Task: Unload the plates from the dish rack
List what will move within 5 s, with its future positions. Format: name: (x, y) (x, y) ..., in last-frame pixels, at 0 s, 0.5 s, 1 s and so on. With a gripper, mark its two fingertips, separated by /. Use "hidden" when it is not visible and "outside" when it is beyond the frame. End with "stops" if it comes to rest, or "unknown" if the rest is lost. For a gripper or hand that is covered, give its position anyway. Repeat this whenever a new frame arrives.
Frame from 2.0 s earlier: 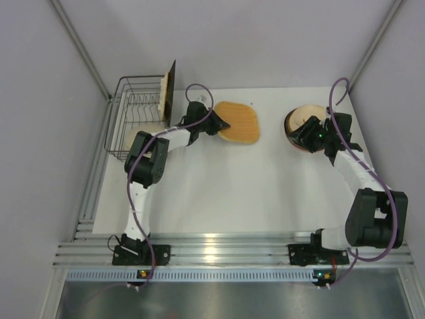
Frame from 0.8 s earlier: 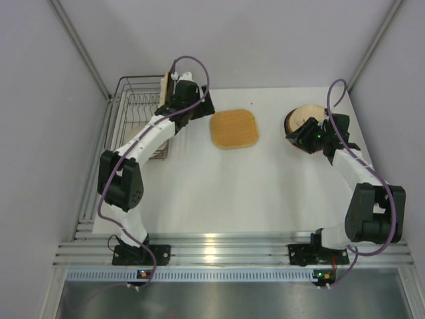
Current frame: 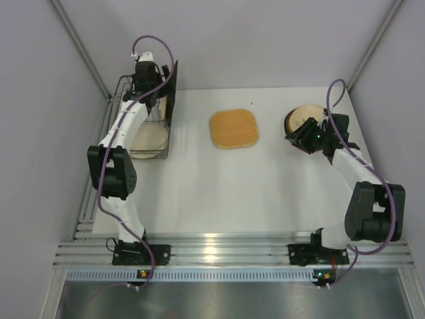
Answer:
square woven orange plate: (163, 96) (163, 96) (162, 96) (163, 94) hidden (222, 72) (231, 95) (233, 114) (230, 119) (230, 121) (229, 124)
robot's left gripper: (152, 92)/(171, 87) (152, 91)/(164, 89) (155, 96)/(157, 96) (156, 92)/(158, 92) (153, 70)/(155, 70) (184, 64)/(186, 64) (219, 105)/(221, 105) (220, 111)/(221, 110) (218, 119)/(219, 118) (214, 123)/(219, 119) (208, 126)/(219, 118)

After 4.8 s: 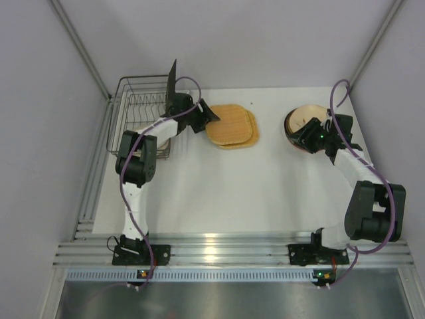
robot's left gripper: (209, 126)/(219, 119) (206, 125)/(223, 119) (208, 120)/(225, 116) (200, 112)/(200, 112) (199, 128)/(199, 128) (208, 126)/(208, 126) (209, 125)/(209, 125) (185, 82)/(203, 80) (157, 77)/(177, 77) (160, 85)/(177, 87) (166, 89)/(170, 90)

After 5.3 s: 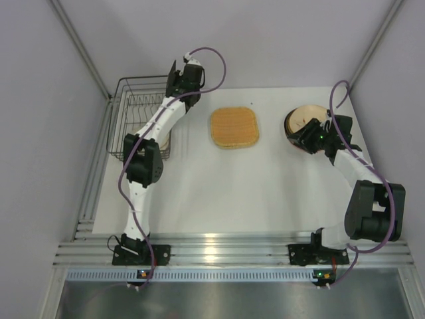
square teal plate with dark rim: (171, 93) (171, 88) (177, 83) (195, 85) (221, 147) (224, 173) (224, 182) (229, 177) (230, 179) (234, 177) (238, 177)
robot's left gripper: (168, 90)/(169, 90) (171, 88)/(172, 89) (164, 74)/(165, 74) (181, 77)/(182, 77) (208, 154)/(208, 154) (209, 169)/(209, 169) (208, 180)/(208, 180) (214, 179)/(215, 179) (211, 185)/(217, 178) (210, 183)/(222, 175) (214, 182)/(227, 177)

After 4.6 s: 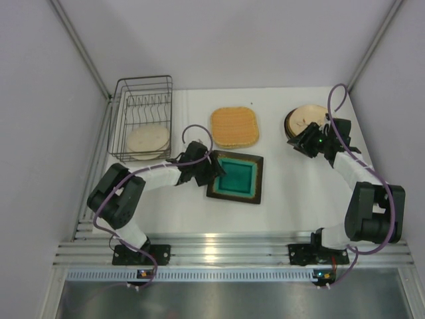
round cream plate: (147, 139) (147, 139) (147, 139) (147, 139) (147, 139) (147, 139) (147, 139) (147, 139) (150, 136) (154, 134) (162, 135)
robot's left gripper: (213, 182)/(226, 175) (214, 183)/(227, 179) (214, 189)/(228, 189) (216, 191)/(230, 191) (213, 165)/(233, 167) (139, 124)/(156, 111) (126, 138)/(139, 124) (126, 149)/(138, 134) (133, 148)/(143, 133) (136, 142)/(145, 127) (143, 128)/(147, 118)

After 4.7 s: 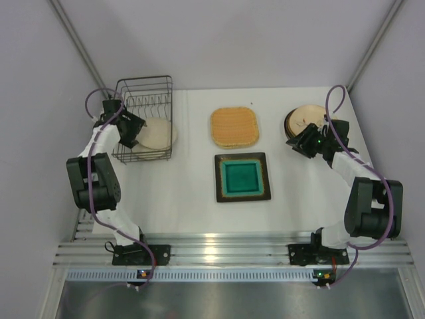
round cream plate: (156, 134) (164, 136) (173, 138) (174, 138) (175, 138) (175, 138) (173, 139) (169, 141) stops
robot's left gripper: (138, 141)/(146, 126) (142, 126)/(146, 117) (147, 121)/(150, 119) (152, 129)/(156, 127) (144, 130)/(148, 127) (140, 131)/(144, 127) (143, 129)/(148, 125) (145, 132)/(152, 128) (146, 132)/(152, 128) (144, 133)/(151, 129) (149, 135)/(155, 131)
robot's right gripper: (288, 142)/(293, 147) (288, 142)/(293, 147) (280, 143)/(286, 148) (248, 134)/(249, 134) (206, 135)/(206, 135) (200, 139)/(200, 139) (195, 142)/(195, 142) (184, 146)/(184, 146) (192, 148)/(192, 147) (192, 146)/(192, 146) (187, 150)/(187, 150)

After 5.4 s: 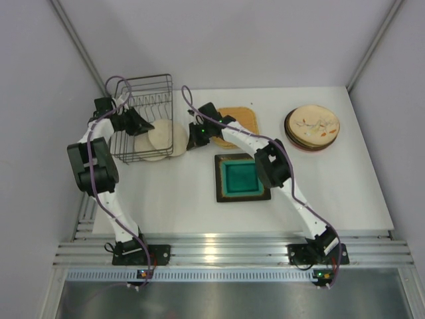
round cream plate: (167, 138) (162, 139) (157, 140) (151, 140) (146, 139) (148, 135) (155, 135) (164, 132) (172, 130) stops
round cream plate: (155, 144) (151, 145) (147, 146) (141, 148) (137, 150) (135, 147) (137, 145) (146, 143) (156, 141) stops
wire dish rack: (143, 118) (140, 119) (138, 120) (130, 124) (123, 126) (123, 124) (125, 123) (131, 123) (138, 122) stops
robot's left gripper: (153, 129)/(155, 127) (149, 135)/(150, 133) (139, 137)/(140, 135) (132, 141)/(132, 139) (128, 135)/(128, 133) (127, 131)/(128, 129) (136, 143)/(137, 142) (152, 137)/(153, 137) (158, 139)/(160, 136) (144, 141)/(152, 132) (141, 147)/(148, 138)
robot's right gripper: (187, 150)/(187, 150) (189, 152)/(189, 152) (194, 153)/(194, 153) (196, 153)/(196, 153) (198, 154)/(198, 154) (202, 154)/(202, 154) (201, 151)/(201, 151) (185, 140)/(195, 141) (184, 140)/(196, 146) (187, 134)/(198, 143) (182, 135)/(191, 146)

